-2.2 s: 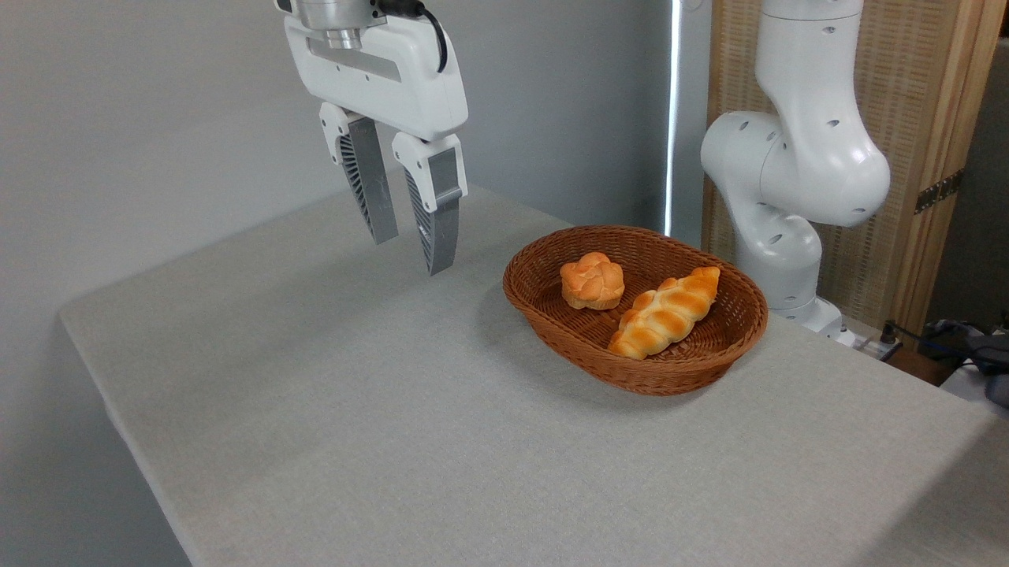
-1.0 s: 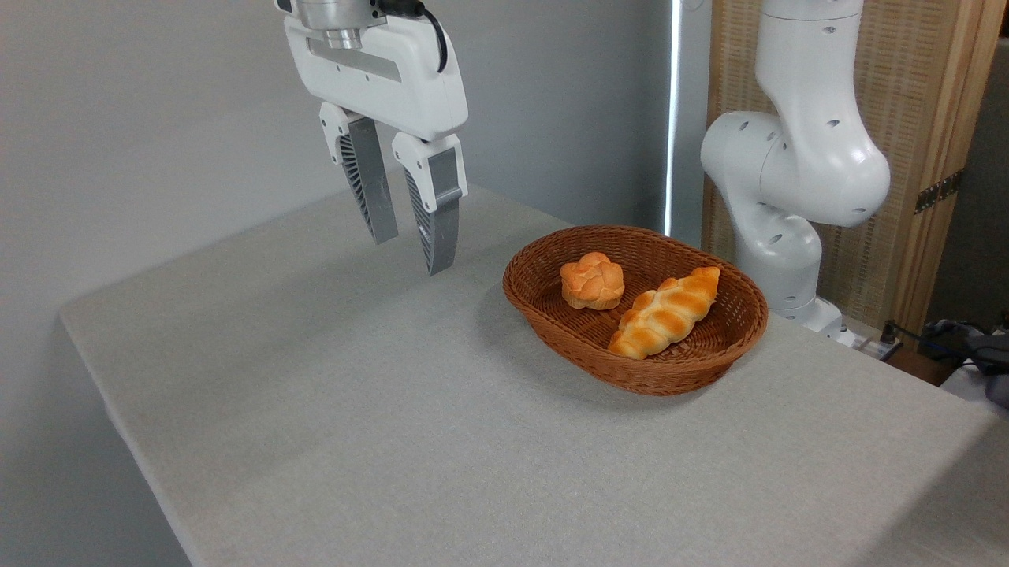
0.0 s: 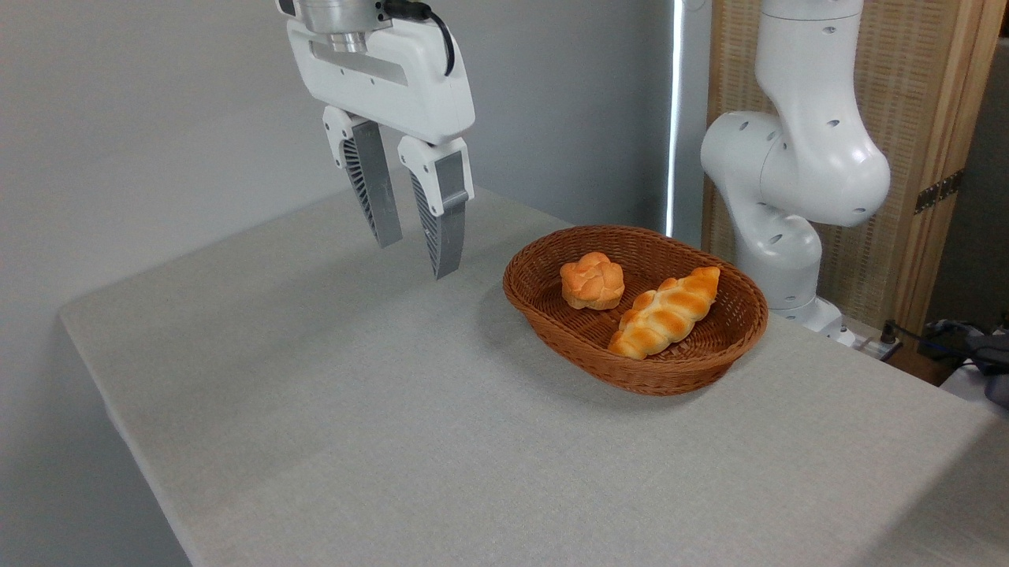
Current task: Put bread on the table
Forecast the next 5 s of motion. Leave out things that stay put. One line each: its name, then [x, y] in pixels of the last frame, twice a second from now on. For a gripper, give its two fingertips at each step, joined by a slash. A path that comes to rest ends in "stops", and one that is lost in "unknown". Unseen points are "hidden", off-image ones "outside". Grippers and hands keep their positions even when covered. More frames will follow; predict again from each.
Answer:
white gripper with grey fingers: [389, 243]/[446, 274] [405, 238]/[460, 268] [438, 219]/[491, 246] [471, 200]/[522, 225] [497, 200]/[546, 225] [509, 208]/[553, 234] [524, 223]/[559, 250] [546, 239]/[576, 263] [568, 254]/[594, 277] [578, 262]/[599, 282] [581, 265]/[596, 282]

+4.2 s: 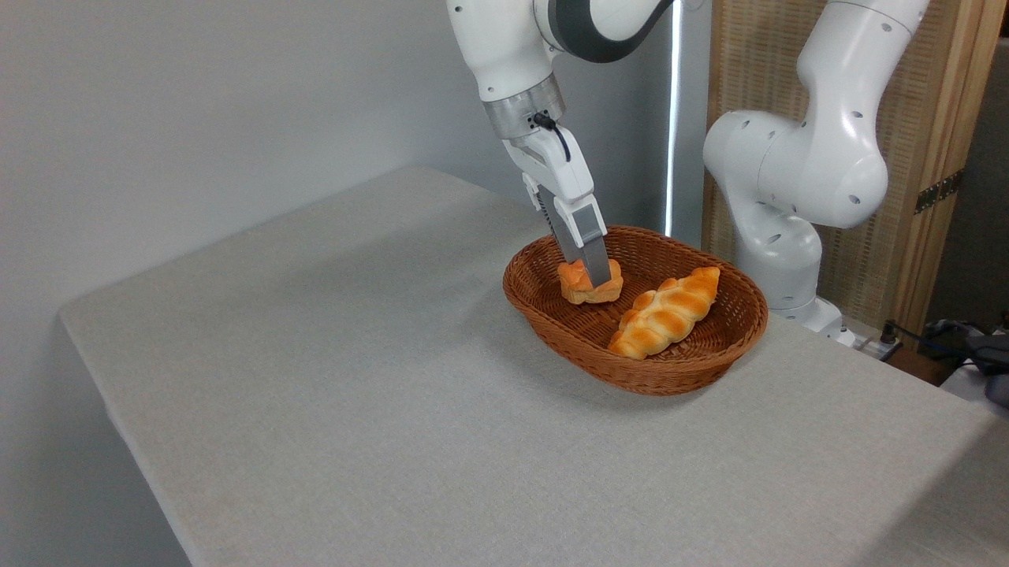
round orange bread roll: [590, 279] [589, 275] [589, 271] [587, 267] [567, 261] [488, 242] [382, 298] [346, 347] [342, 372] stops
white gripper with grey fingers: [577, 260]/[601, 282] [579, 263]/[598, 282] [582, 267]/[595, 282] [582, 269]/[592, 281] [561, 262]/[570, 275] [482, 243]/[490, 255] [379, 290]/[382, 303] [342, 325]/[344, 349] [325, 313]/[334, 348] [342, 270]/[381, 306] [361, 248]/[417, 280]

